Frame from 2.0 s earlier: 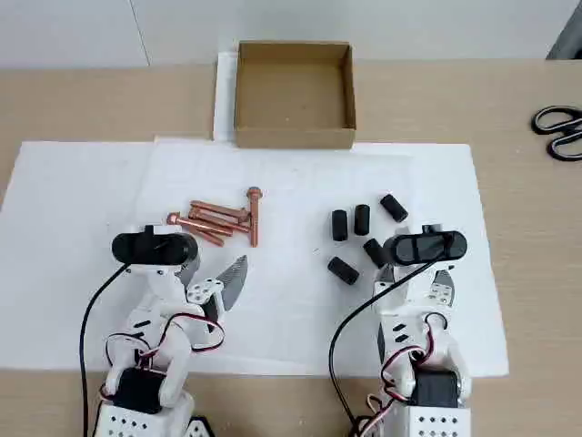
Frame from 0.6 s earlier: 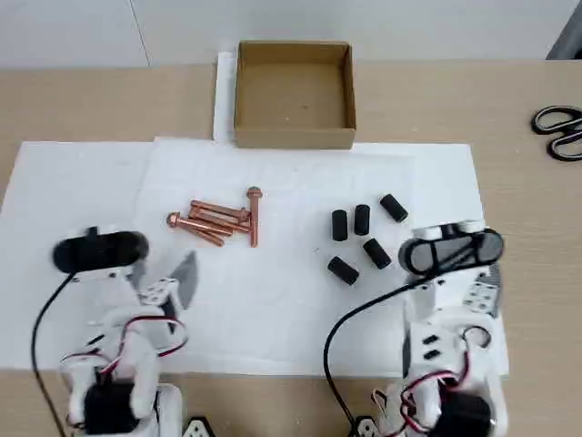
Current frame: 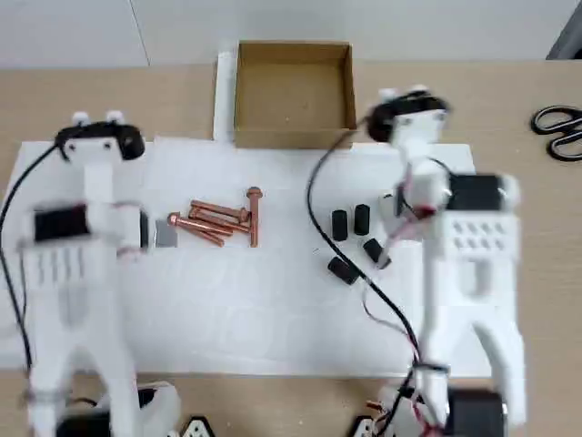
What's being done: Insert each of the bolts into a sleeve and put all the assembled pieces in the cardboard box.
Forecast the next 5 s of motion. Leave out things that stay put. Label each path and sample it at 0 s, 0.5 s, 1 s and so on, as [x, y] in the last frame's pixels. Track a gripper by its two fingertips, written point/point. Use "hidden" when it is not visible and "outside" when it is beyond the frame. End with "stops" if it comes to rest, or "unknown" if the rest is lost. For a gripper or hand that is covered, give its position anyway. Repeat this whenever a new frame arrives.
copper bolt: [254, 216] [254, 216] [254, 216] [252, 216] [250, 216] [249, 216] [250, 216] [252, 216] [252, 213] [242, 189] [233, 164]
copper bolt: [220, 210] [220, 210] [220, 210] [219, 210] [217, 208] [217, 208] [217, 208] hidden hidden hidden [236, 199]
black sleeve: [343, 270] [343, 270] [344, 271] [338, 271] [336, 262] [353, 240] [367, 222] [367, 222] [369, 219] [387, 195] [406, 171]
left gripper: [116, 237]/[176, 239] [133, 253]/[199, 239] [133, 255]/[200, 241] [136, 254]/[203, 242] [156, 245]/[216, 237] [192, 225]/[241, 224] [223, 209]/[262, 213] [234, 207]/[266, 213] [244, 203]/[266, 210] [234, 184]/[252, 189] [224, 166]/[238, 168]
right gripper: [389, 214]/[440, 204] [326, 264]/[373, 239] [328, 282]/[367, 261] [328, 278]/[353, 264] [328, 267]/[347, 257] [344, 245]/[364, 236] [357, 228]/[377, 219] [357, 228]/[377, 219] [359, 225]/[379, 216] [376, 202]/[399, 193] [393, 180]/[418, 169]

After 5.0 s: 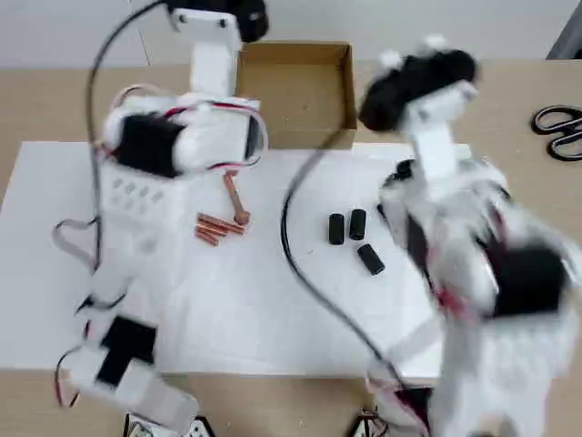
copper bolt: [233, 164] [202, 185] [257, 157] [279, 169] [287, 175] [295, 181] [300, 191] [306, 204] hidden hidden hidden
black sleeve: [406, 171] [447, 273] hidden hidden hidden hidden hidden hidden hidden hidden hidden
left gripper: [224, 166]/[238, 168] [193, 188]/[216, 193] [254, 163]/[272, 164] [274, 172]/[293, 174] [282, 179]/[301, 181] [290, 186]/[309, 188] [296, 195]/[314, 198] [299, 213]/[317, 216] [296, 234]/[315, 238] [182, 224]/[252, 233] [113, 220]/[185, 226]
right gripper: [393, 180]/[418, 169] [431, 273]/[461, 268] [353, 239]/[374, 230] [306, 248]/[327, 237] [306, 247]/[327, 236] [306, 247]/[327, 236] [306, 247]/[327, 236] [306, 248]/[326, 237] [306, 249]/[326, 238] [326, 234]/[347, 225] [340, 84]/[361, 76]

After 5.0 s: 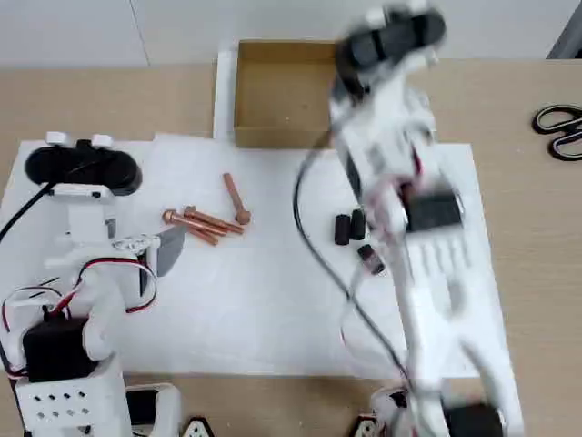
copper bolt: hidden [315, 82] hidden hidden hidden hidden [340, 106] stops
black sleeve: hidden [315, 88] hidden hidden hidden hidden [340, 110] stops
left gripper: [113, 220]/[185, 226] [113, 225]/[183, 230] [114, 227]/[183, 231] [114, 227]/[183, 232] [116, 229]/[184, 235] [118, 233]/[186, 238] [120, 238]/[187, 242] [123, 244]/[188, 248] [125, 247]/[189, 251] [125, 247]/[189, 251] [131, 245]/[190, 238]
right gripper: [340, 84]/[361, 76] [316, 88]/[334, 82] [307, 88]/[332, 83] [317, 81]/[350, 75] [329, 110]/[366, 103] [338, 166]/[379, 156] [347, 222]/[392, 210] [354, 254]/[397, 241] [359, 265]/[388, 254] [363, 264]/[384, 254] [361, 258]/[382, 248]

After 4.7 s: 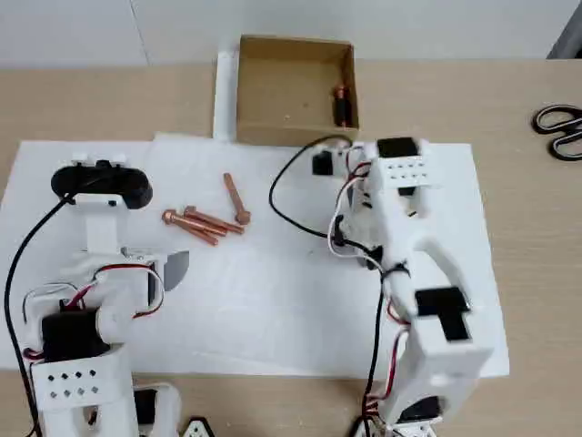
copper bolt: [195, 224] [195, 224] [195, 224] [195, 224] [193, 223] [195, 221] [194, 223] [198, 234] [204, 248] [208, 255] [209, 252]
copper bolt: [195, 231] [195, 231] [195, 231] [195, 231] [189, 232] [190, 228] [189, 227] [181, 234] [173, 243] [167, 249] [167, 249]
black sleeve: [376, 257] [369, 251] [362, 245] [361, 244] [361, 244] [361, 244] [361, 244] [361, 244] [361, 244] [361, 244] hidden
left gripper: [125, 247]/[189, 251] [135, 244]/[191, 229] [146, 241]/[192, 207] [173, 242]/[207, 209] [174, 237]/[204, 207] [173, 231]/[196, 207] [176, 224]/[192, 209] [185, 228]/[201, 221] [196, 236]/[212, 236] [203, 239]/[220, 243] [205, 236]/[221, 239]
right gripper: [365, 261]/[386, 252] [358, 255]/[379, 246] [352, 249]/[373, 240] [351, 248]/[372, 239] [351, 248]/[372, 239] [351, 248]/[372, 239] [351, 248]/[372, 239] [351, 248]/[372, 239] [351, 248]/[372, 239] [350, 243]/[371, 234] [347, 231]/[368, 223]

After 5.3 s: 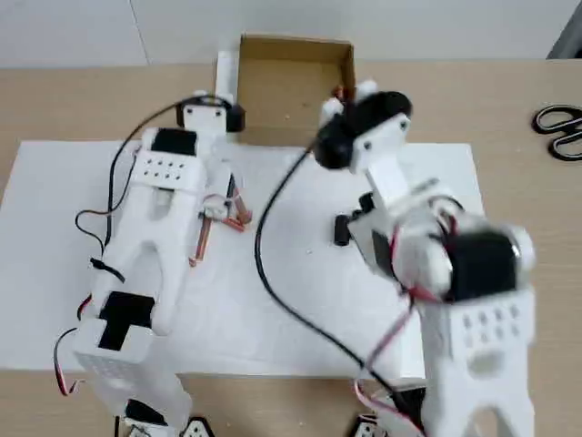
copper bolt: [206, 228] [231, 176] [256, 165] [280, 181] [299, 190] [311, 205] [313, 222] [315, 240] [316, 254] hidden [321, 81]
black sleeve: [367, 203] hidden hidden hidden hidden hidden hidden hidden hidden hidden [321, 86]
left gripper: [202, 207]/[218, 210] [224, 172]/[242, 175] [249, 167]/[268, 170] [274, 182]/[295, 184] [292, 191]/[312, 192] [297, 202]/[322, 205] [264, 209]/[307, 212] [232, 217]/[292, 220] [188, 225]/[260, 229] [121, 235]/[181, 243] [125, 252]/[182, 260]
right gripper: [356, 211]/[378, 201] [363, 235]/[385, 225] [349, 249]/[371, 240] [324, 257]/[345, 247] [308, 261]/[329, 251] [307, 262]/[328, 252] [308, 261]/[328, 251] [308, 260]/[329, 250] [315, 252]/[336, 242] [335, 204]/[356, 195] [316, 108]/[335, 103]

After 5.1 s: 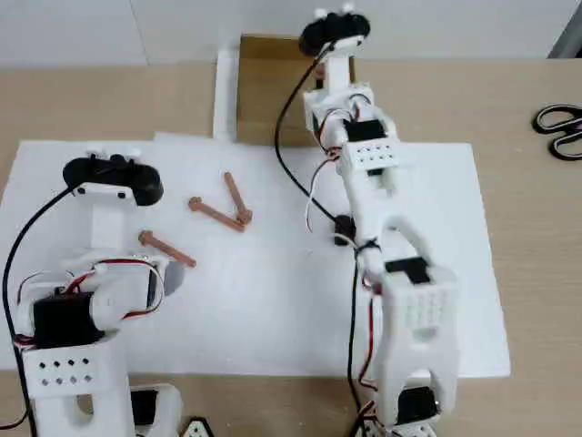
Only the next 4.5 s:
copper bolt: [321, 81] hidden hidden hidden [329, 108] stops
black sleeve: [321, 86] hidden [328, 115] stops
black sleeve: [342, 229] [342, 229] [342, 229] [342, 229] [342, 229] [342, 229] [338, 229] [330, 229] [320, 229] [320, 229]
right gripper: [313, 89]/[331, 85] [308, 93]/[340, 86] [319, 80]/[355, 74] [370, 81]/[409, 79] [395, 116]/[438, 116] [377, 190]/[421, 187] [364, 215]/[405, 208] [357, 212]/[394, 204] [358, 212]/[384, 206] [356, 213]/[376, 208]

